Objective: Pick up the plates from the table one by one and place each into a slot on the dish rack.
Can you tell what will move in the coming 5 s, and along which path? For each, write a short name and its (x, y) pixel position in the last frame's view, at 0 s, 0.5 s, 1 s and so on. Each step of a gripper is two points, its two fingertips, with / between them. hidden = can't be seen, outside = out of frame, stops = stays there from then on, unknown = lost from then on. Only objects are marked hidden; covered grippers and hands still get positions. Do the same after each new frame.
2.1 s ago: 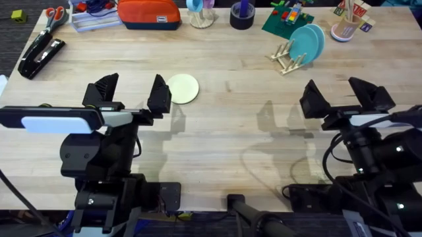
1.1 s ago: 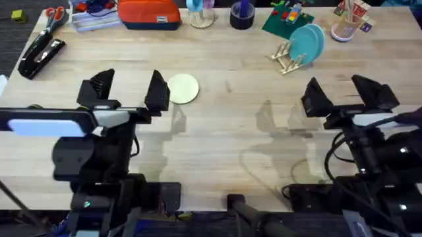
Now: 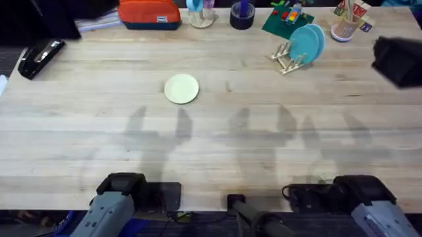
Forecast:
robot's left gripper: outside outside (89, 15)/(140, 12) (105, 14)/(123, 13) (115, 24)/(115, 24) (131, 47)/(131, 47) (157, 68)/(157, 68) (165, 75)/(165, 75) (174, 80)/(175, 80) (171, 79)/(171, 79) (169, 79)/(169, 79)
robot's right gripper: (385, 39)/outside (375, 20)/outside (352, 26)/(401, 23) stops

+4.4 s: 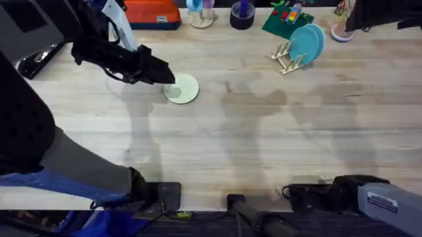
pale yellow plate: (181, 89) (181, 89) (181, 89) (182, 88) (185, 85) (188, 82) stops
robot's left gripper: (173, 79)/(173, 79) (169, 79)/(169, 79) (170, 81)/(170, 81) (177, 86)/(177, 86) (180, 85)/(180, 85) (181, 84)/(181, 84) stops
robot's right gripper: (352, 26)/(402, 23) (352, 26)/(402, 23) (352, 26)/(402, 23) (352, 26)/(402, 23) (352, 26)/(402, 23) (352, 26)/(402, 23) (352, 26)/(402, 23) (349, 25)/(397, 23) (310, 24)/(339, 34) (249, 38)/(275, 48) (214, 63)/(238, 68)

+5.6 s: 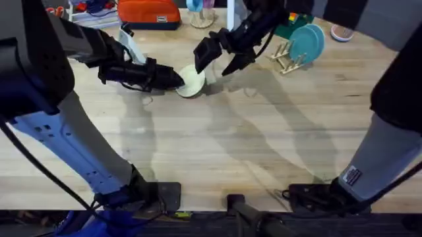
pale yellow plate: (191, 81) (191, 81) (191, 81) (191, 81) (191, 81) (190, 81) (188, 80) (192, 76) (203, 65) (217, 53) (248, 39)
robot's left gripper: (182, 81)/(182, 81) (182, 81)/(182, 81) (182, 81)/(182, 81) (182, 81)/(182, 81) (182, 81)/(182, 81) (182, 81)/(182, 81) (181, 81)/(181, 81) (177, 81)/(177, 81) (162, 64)/(162, 64) (153, 64)/(153, 64) (143, 72)/(143, 72)
robot's right gripper: (200, 70)/(223, 73) (195, 75)/(218, 77) (187, 79)/(210, 81) (183, 76)/(206, 78) (182, 75)/(204, 78) (189, 77)/(199, 79) (193, 77)/(193, 77) (192, 79)/(192, 79) (199, 65)/(199, 65) (221, 50)/(221, 50) (252, 35)/(252, 35)

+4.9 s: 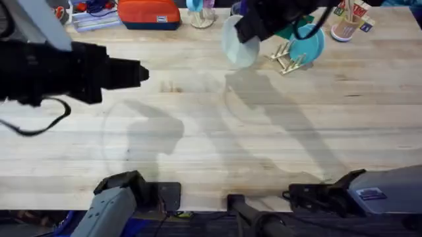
pale yellow plate: (241, 41) (276, 32) (305, 29) (334, 23) (350, 17) (364, 6) (364, 0) (371, 0) (359, 2) (347, 8) (338, 13)
robot's left gripper: (144, 70)/(144, 70) (131, 75)/(155, 81) (124, 74)/(163, 83) stops
robot's right gripper: (245, 38)/(245, 38) (282, 29)/(282, 29) (307, 28)/(307, 28) (342, 17)/(342, 16) (358, 13)/(358, 12) outside outside outside outside (352, 2)/(352, 2) (346, 6)/(346, 6)

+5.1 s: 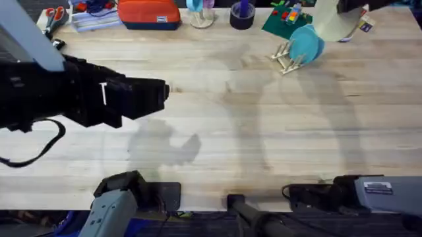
pale yellow plate: (337, 14) (323, 21) (317, 20) (313, 22) (310, 24) (306, 30) (302, 36) (300, 41) (297, 46) stops
robot's right gripper: (343, 9)/(343, 9) (328, 18)/(328, 18) (321, 19)/(321, 19) (319, 18)/(319, 18) (313, 23)/(313, 23) (306, 34)/(306, 34) (306, 34)/(306, 34) (304, 37)/(304, 37) (299, 41)/(304, 39) (298, 42)/(305, 39) (314, 23)/(329, 16)

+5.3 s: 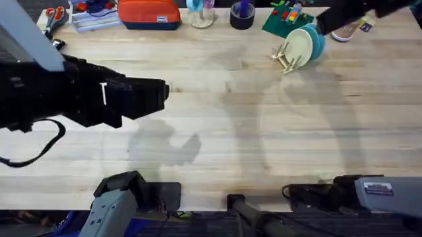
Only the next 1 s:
robot's right gripper: (322, 29)/(359, 12) (342, 52)/(384, 33) (365, 63)/(416, 42)

